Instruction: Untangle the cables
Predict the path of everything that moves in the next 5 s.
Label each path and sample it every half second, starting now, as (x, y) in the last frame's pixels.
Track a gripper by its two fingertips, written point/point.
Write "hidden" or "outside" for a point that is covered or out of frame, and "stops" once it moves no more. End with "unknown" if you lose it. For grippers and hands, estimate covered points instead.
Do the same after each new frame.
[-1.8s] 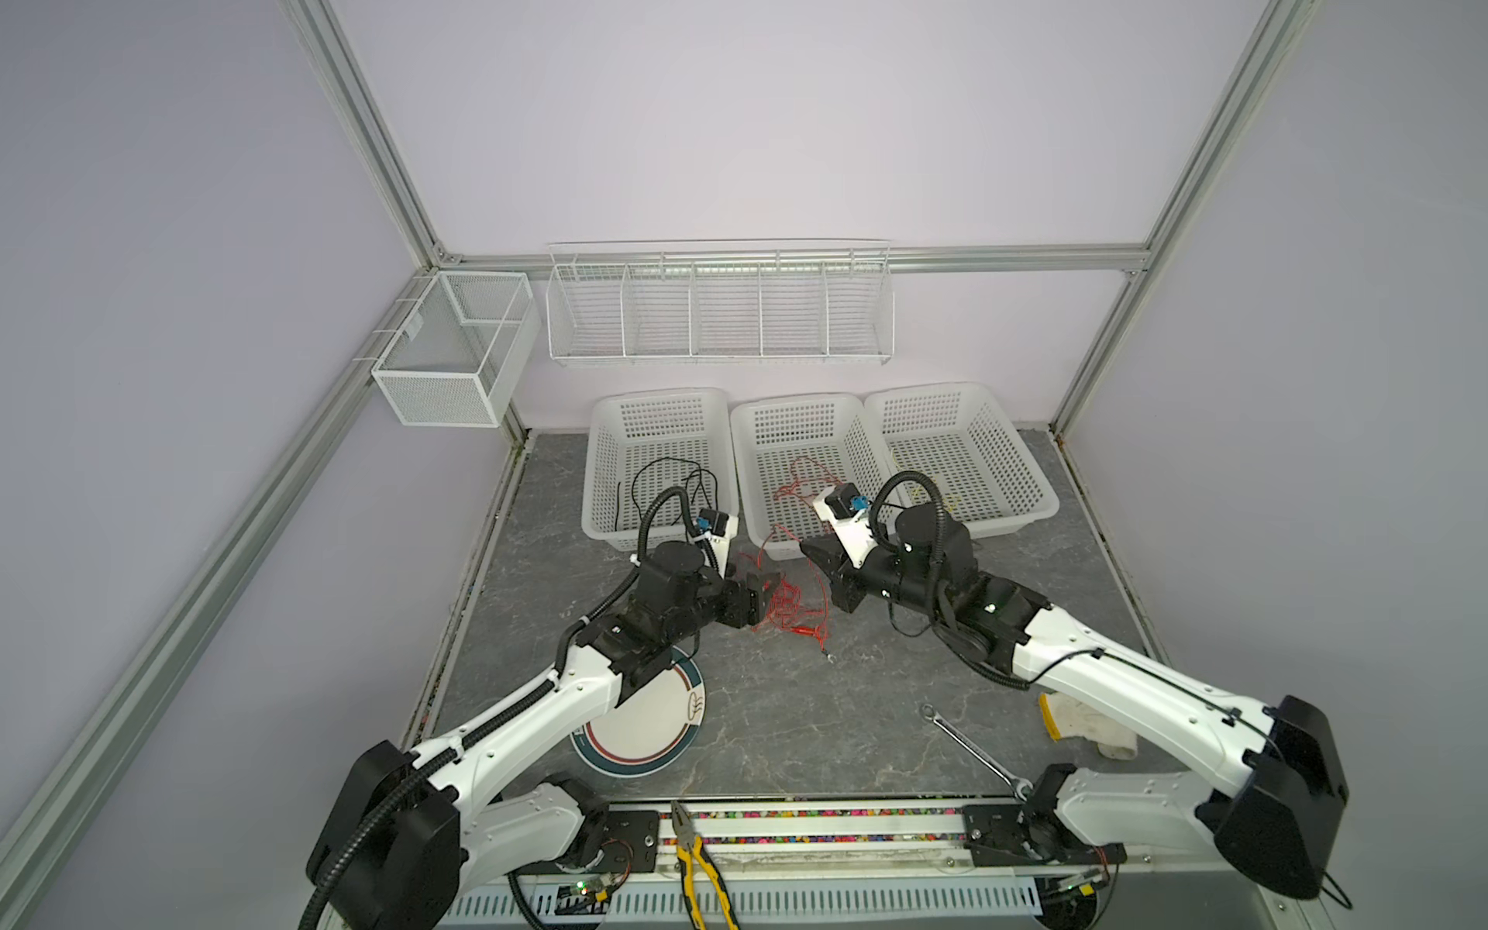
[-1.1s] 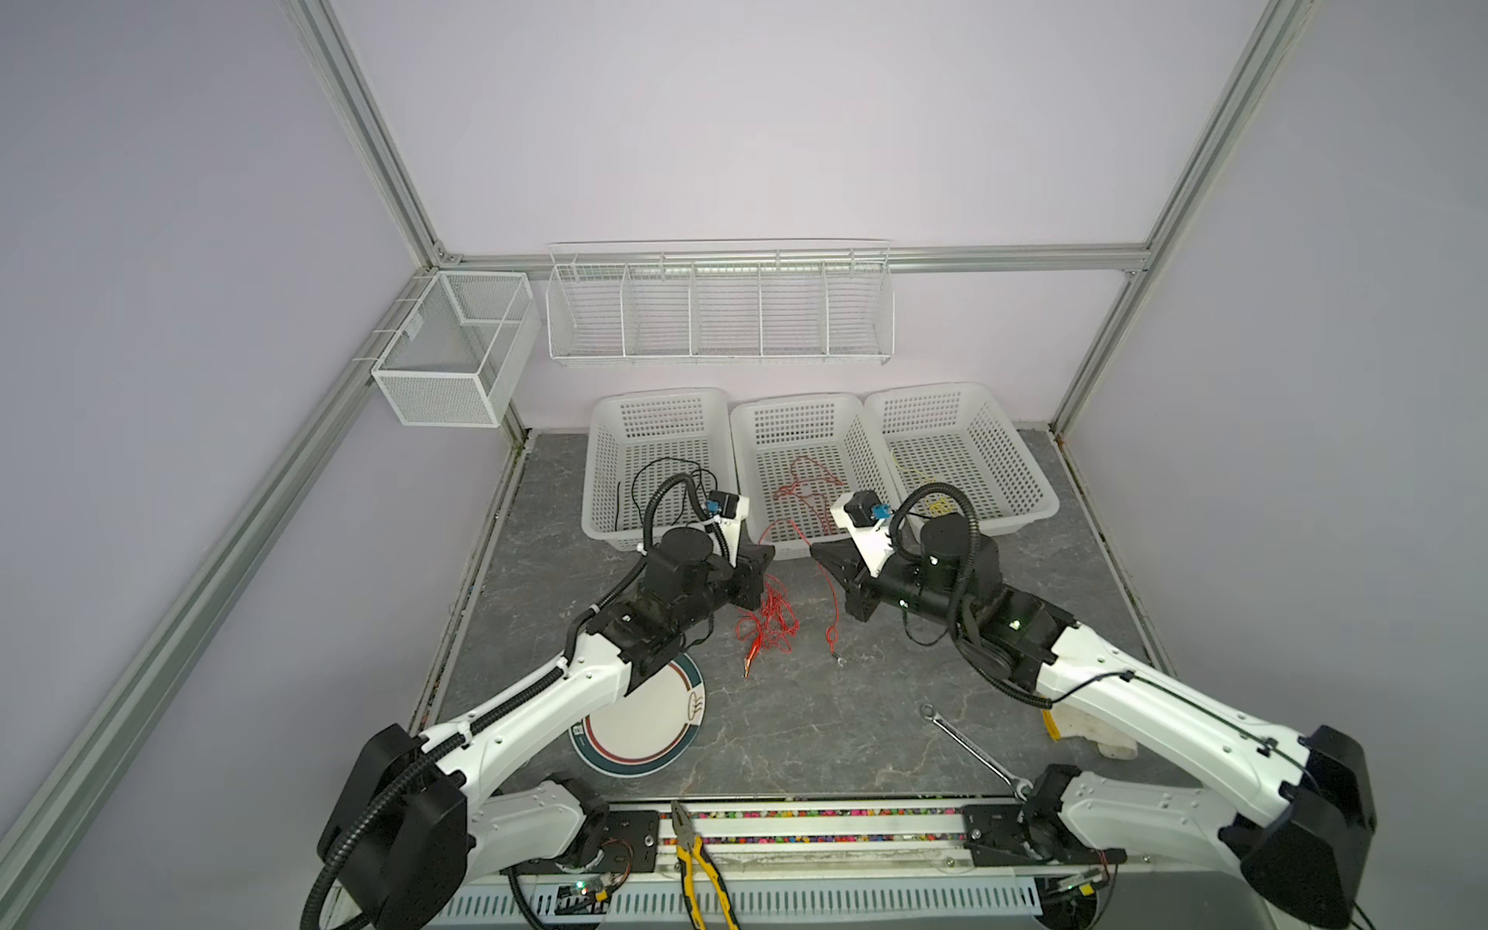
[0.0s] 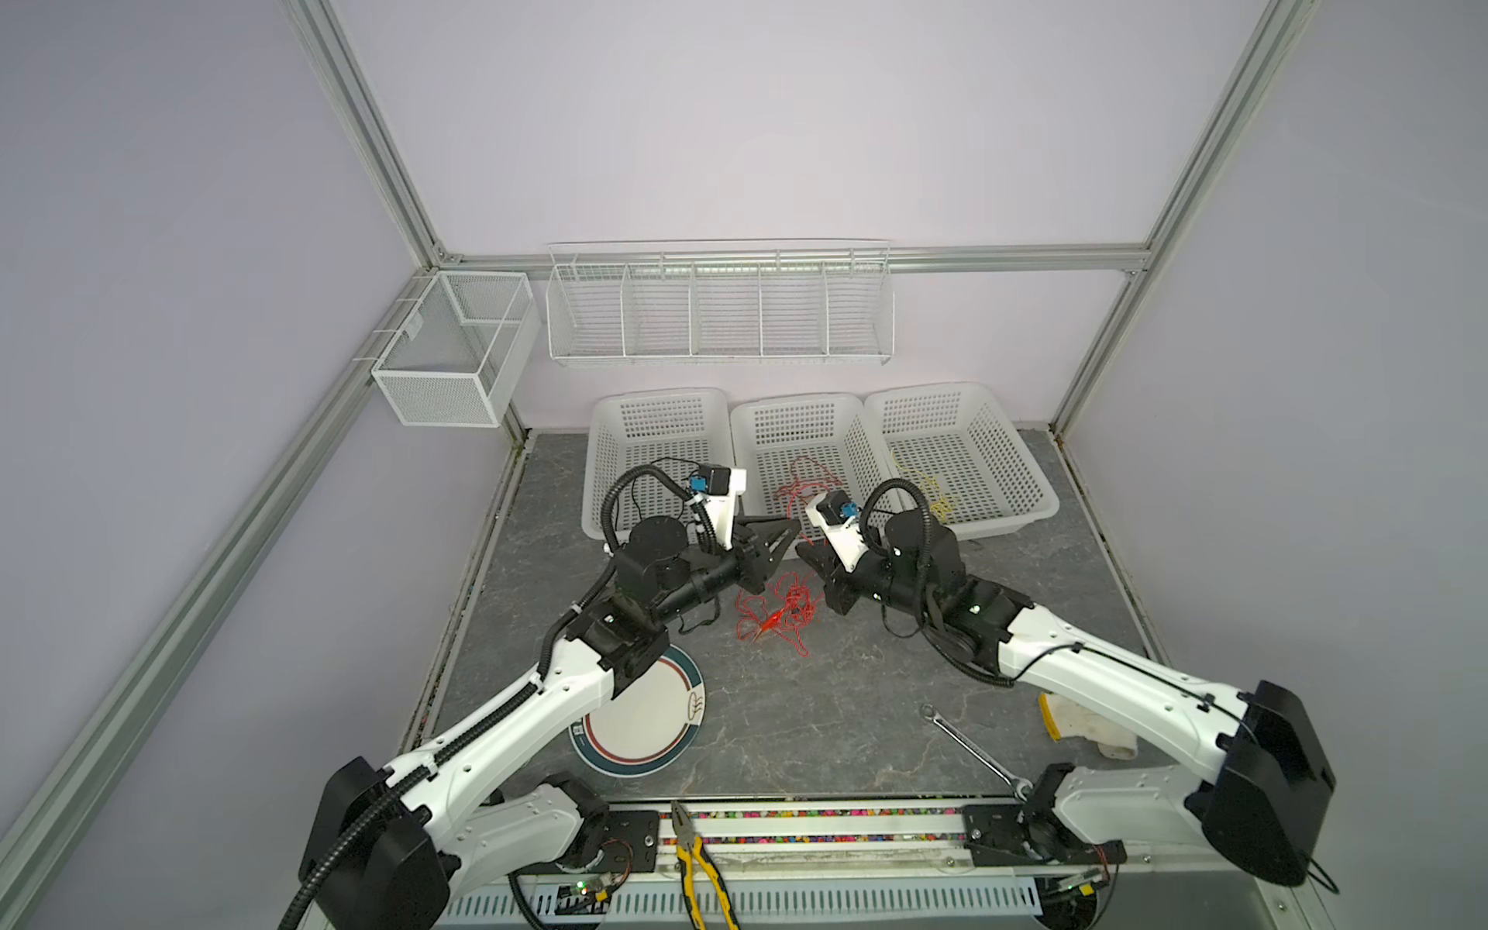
red cable with clips: (786, 609) (804, 593) (807, 601) (811, 604) (815, 598) (880, 574) (879, 567) (867, 520) (822, 488) (814, 516) (814, 513)
coiled red cable: (786, 611) (814, 595) (814, 601) (816, 608) (812, 609) (779, 602) (770, 603) (781, 610) (781, 613) (778, 606) (777, 599)
robot's left gripper: (788, 520)/(798, 525) (753, 551)/(780, 559) (775, 568)/(795, 574) (800, 577)/(811, 580) (800, 582)/(802, 582) (767, 575)/(769, 575) stops
robot's right gripper: (797, 550)/(799, 547) (815, 536)/(817, 533) (809, 544)/(811, 541) (809, 545)/(811, 542) (832, 526)/(835, 524) (908, 525)/(912, 524) (921, 515)/(925, 514) (878, 464)/(881, 463) (840, 434)/(843, 433) (834, 482)/(843, 479) (822, 483)/(861, 470)

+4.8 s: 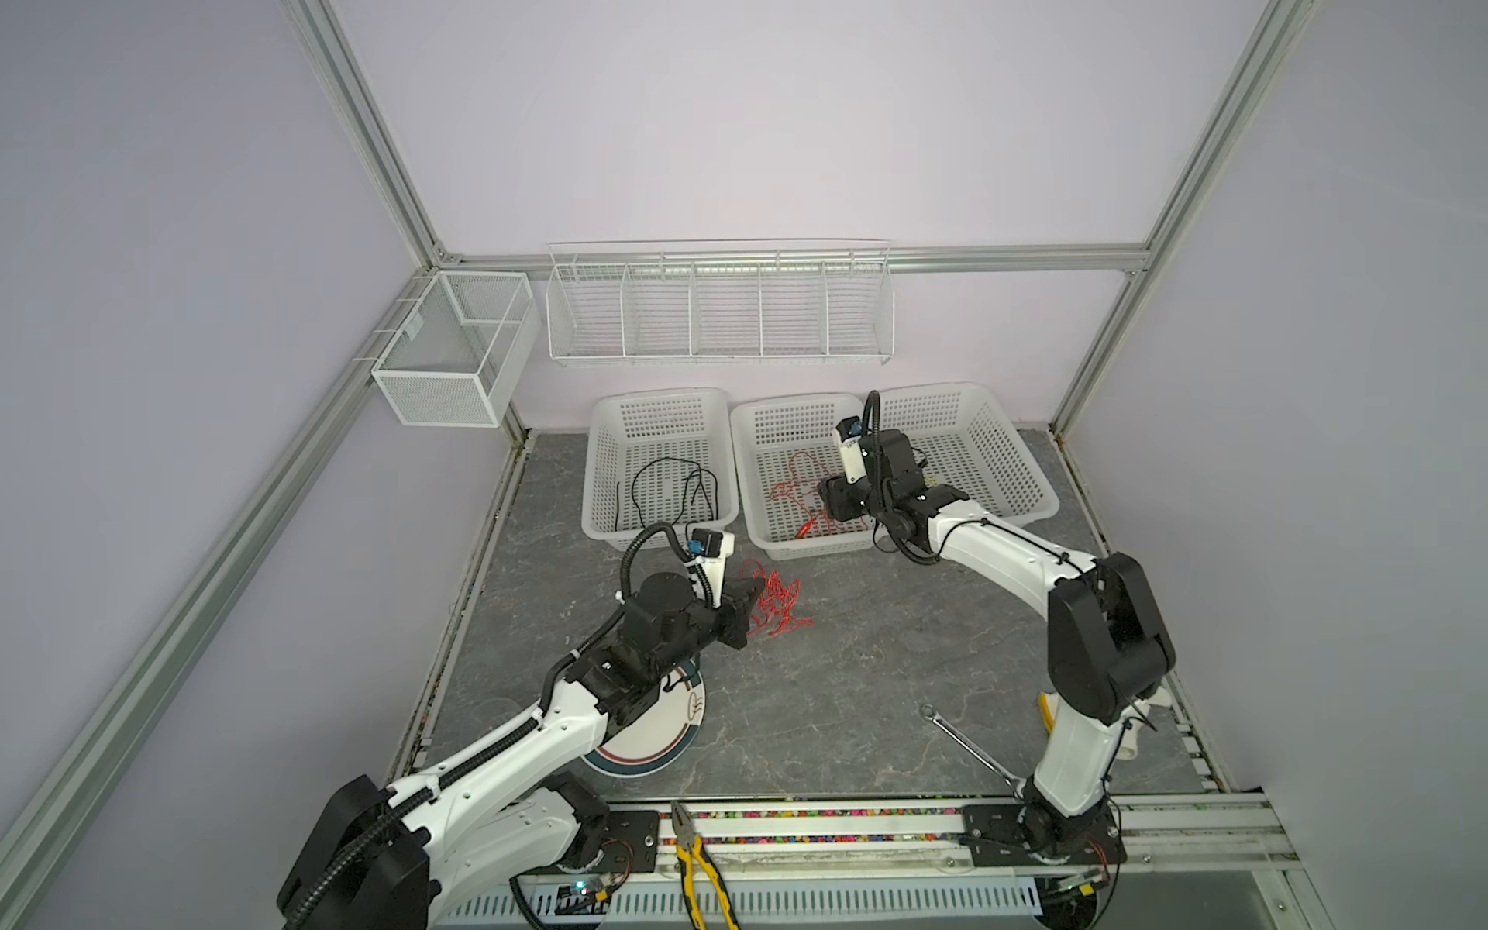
coiled red cable: (777, 602) (777, 595) (779, 585) (786, 571) (789, 564) (790, 558) (793, 549) (823, 505) (813, 511) stops
robot's left gripper: (760, 582)/(762, 583) (757, 579)/(759, 580) (764, 556)/(766, 557) (772, 547)/(774, 547) (771, 543)/(773, 544) (758, 546)/(760, 546) (755, 547)/(761, 549) (725, 549)/(756, 553) (724, 585)/(755, 587) stops
robot's right gripper: (820, 488)/(852, 478) (817, 498)/(854, 481) (798, 551)/(822, 527) (788, 560)/(806, 544) (791, 554)/(796, 550) (791, 545)/(795, 542) (802, 535)/(807, 532) (836, 495)/(841, 494) (819, 507)/(824, 506) (809, 505)/(831, 499) (814, 483)/(845, 472)

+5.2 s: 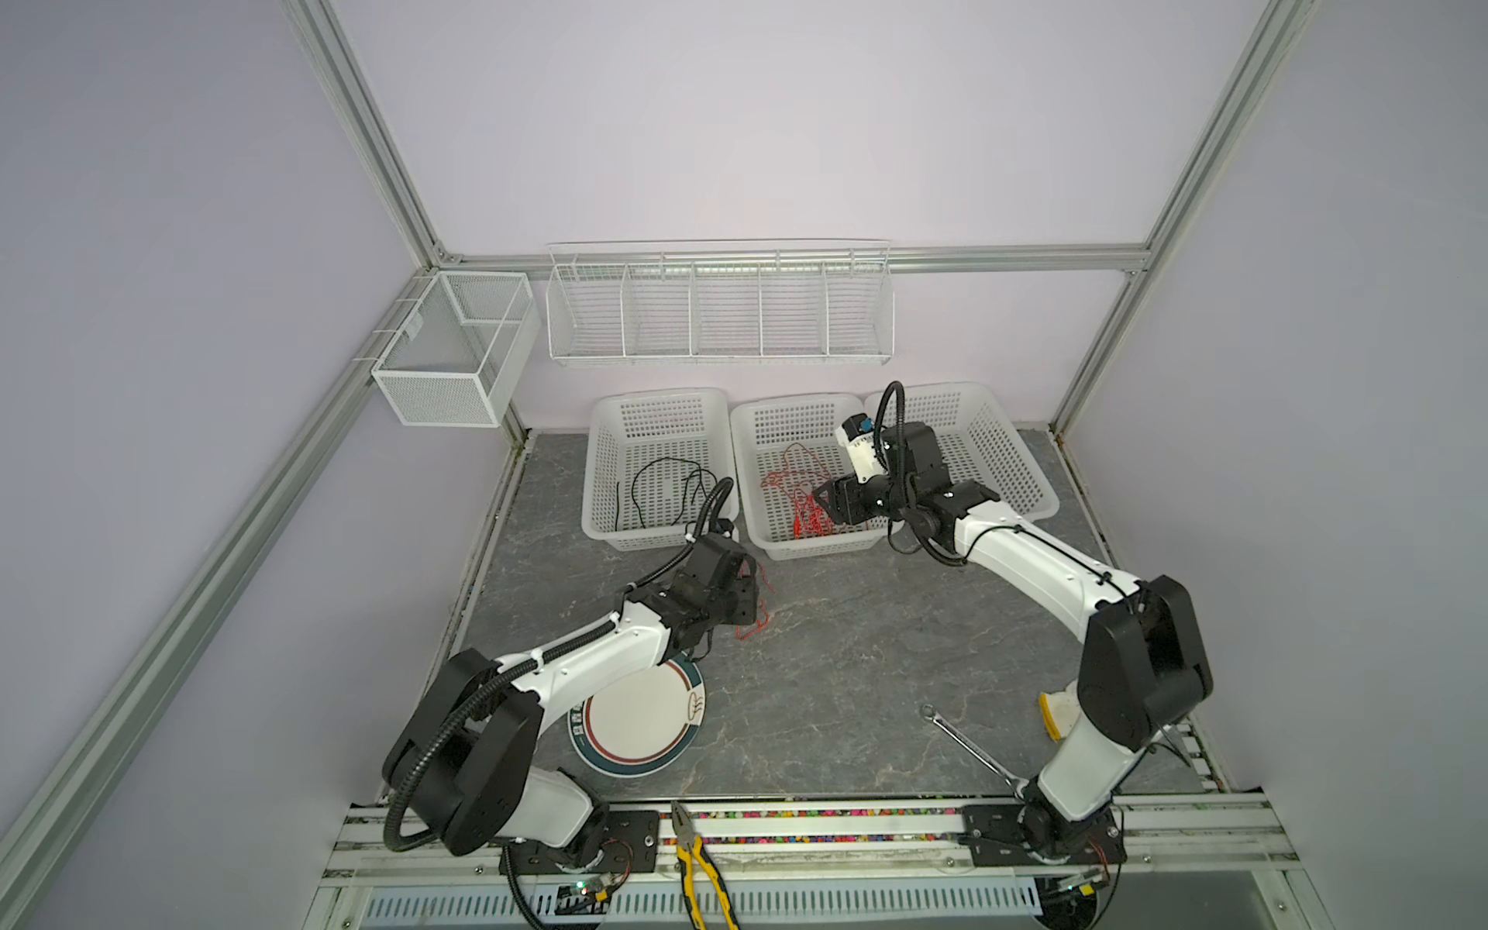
thin red cable: (753, 602) (753, 600) (755, 598) (757, 595) (752, 586) (747, 568) (777, 511) (789, 509) (802, 506) stops
robot's left gripper: (728, 591)/(756, 592) (722, 602)/(749, 606) (729, 604)/(753, 607) (749, 598)/(751, 598) (748, 584)/(750, 584) (738, 559)/(740, 559) (773, 512)/(775, 512) (795, 475)/(797, 476) (788, 493)/(806, 495) (767, 462)/(821, 471) (687, 513)/(749, 520)
robot's right gripper: (815, 494)/(846, 483) (813, 499)/(844, 488) (814, 503)/(845, 491) (814, 507)/(846, 495) (815, 511)/(847, 498) (822, 513)/(855, 501) (848, 503)/(885, 493) (869, 505)/(911, 495) (869, 506)/(911, 495) (867, 508)/(913, 495) (895, 513)/(947, 507)

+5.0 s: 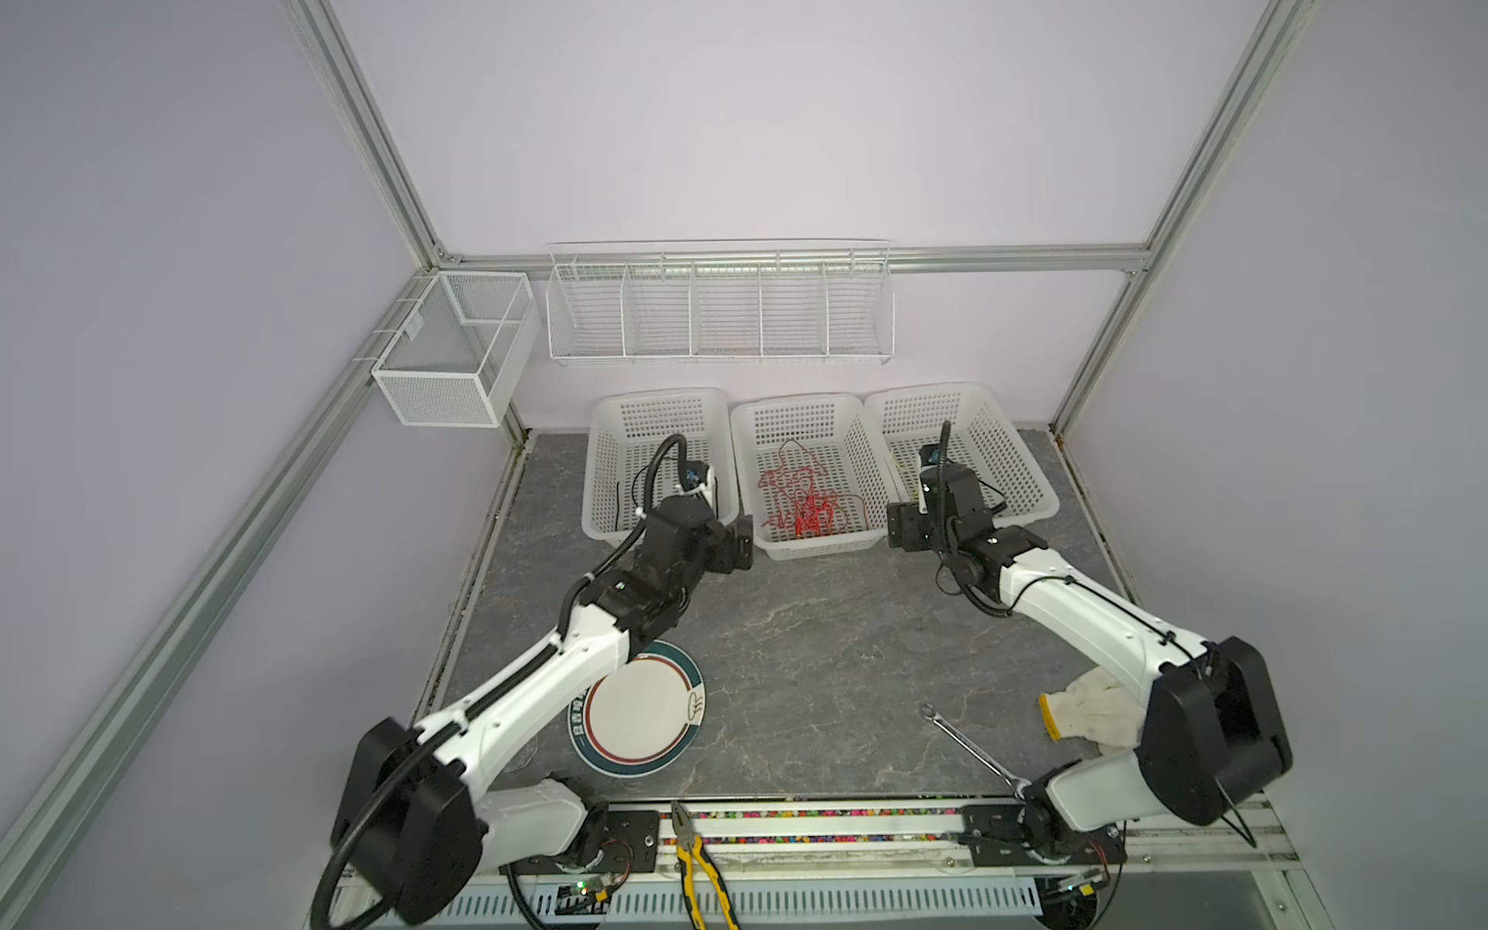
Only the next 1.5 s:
robot's left gripper: (687, 513)/(749, 520) (574, 572)/(643, 558) (539, 589)/(605, 567) (539, 587)/(602, 566)
robot's right gripper: (895, 513)/(947, 507) (966, 543)/(1022, 546) (995, 557)/(1049, 564) (974, 555)/(1026, 558)

